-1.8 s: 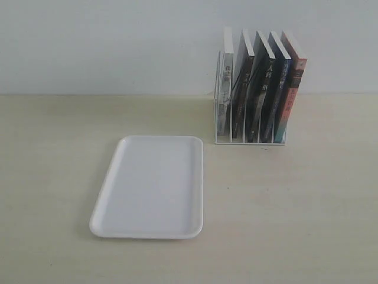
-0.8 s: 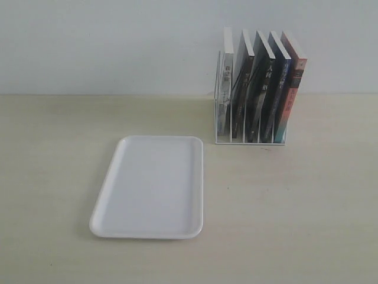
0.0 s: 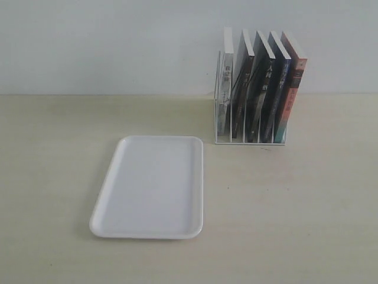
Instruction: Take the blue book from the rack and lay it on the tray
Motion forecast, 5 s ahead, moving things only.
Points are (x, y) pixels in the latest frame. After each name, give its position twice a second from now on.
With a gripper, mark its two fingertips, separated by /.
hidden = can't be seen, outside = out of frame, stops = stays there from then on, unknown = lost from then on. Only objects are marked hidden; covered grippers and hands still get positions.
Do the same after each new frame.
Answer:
black book with white lettering: (259, 85) (259, 85) (259, 85) (259, 85) (259, 85) (259, 85) (260, 85) (261, 84) (261, 74) (263, 54) (263, 50)
black robot gripper: outside outside outside outside outside (253, 43)/(263, 44) (258, 50)/(267, 51) (262, 56)/(271, 57) (264, 49)/(272, 49) (266, 26)/(274, 26) (267, 21)/(275, 21)

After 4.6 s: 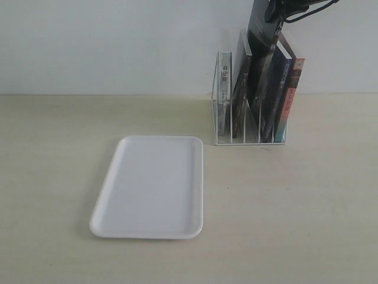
black book with white lettering: (263, 50) (263, 50) (262, 67) (261, 83) stops
black robot gripper: (267, 21)/(275, 21) (267, 21)/(275, 21) (263, 33)/(276, 33) (259, 44)/(277, 45) (273, 22)/(293, 22) (271, 37)/(290, 37) (268, 44)/(287, 44) (271, 45)/(282, 45) (269, 45)/(283, 45) (270, 45)/(285, 46) (274, 47)/(285, 47)

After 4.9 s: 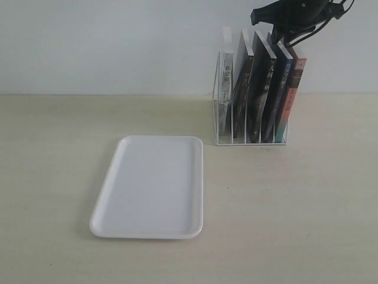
blue book: (275, 86) (276, 86) (278, 77) (280, 66) (282, 54) (277, 76) (273, 82) stops
black robot gripper: (273, 44)/(285, 45) (277, 58)/(287, 57) (279, 51)/(288, 50) (281, 39)/(290, 39) (283, 28)/(291, 28) (277, 45)/(286, 45) (275, 27)/(293, 26) (271, 24)/(291, 23) (269, 29)/(286, 29) (273, 32)/(281, 32) (273, 32)/(283, 31)

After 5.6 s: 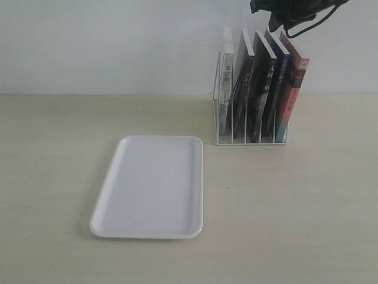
blue book: (273, 82) (274, 82) (274, 82) (274, 82) (279, 61) (283, 56) (298, 30) (313, 3) (254, 15) (207, 88) (173, 138)
black robot gripper: (271, 31)/(285, 30) (272, 39)/(285, 38) (274, 47)/(284, 46) (275, 54)/(284, 54) (280, 32)/(288, 32) (283, 27)/(291, 27) outside outside outside (189, 98)/(196, 71) (183, 109)/(189, 86)

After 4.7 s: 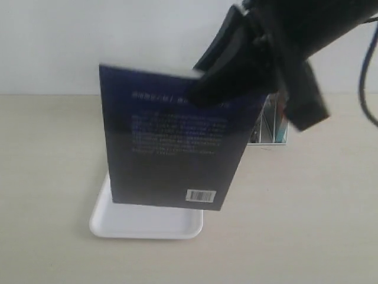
blue book: (176, 136) (171, 140) (167, 144) (162, 148) (160, 169) (158, 191) (157, 195) stops
black robot gripper: (189, 98)/(196, 71) (180, 117)/(184, 96) (170, 136)/(172, 121) (161, 155)/(161, 146) (164, 185)/(164, 170) (167, 215)/(167, 195) (160, 195)/(158, 153) outside outside outside outside

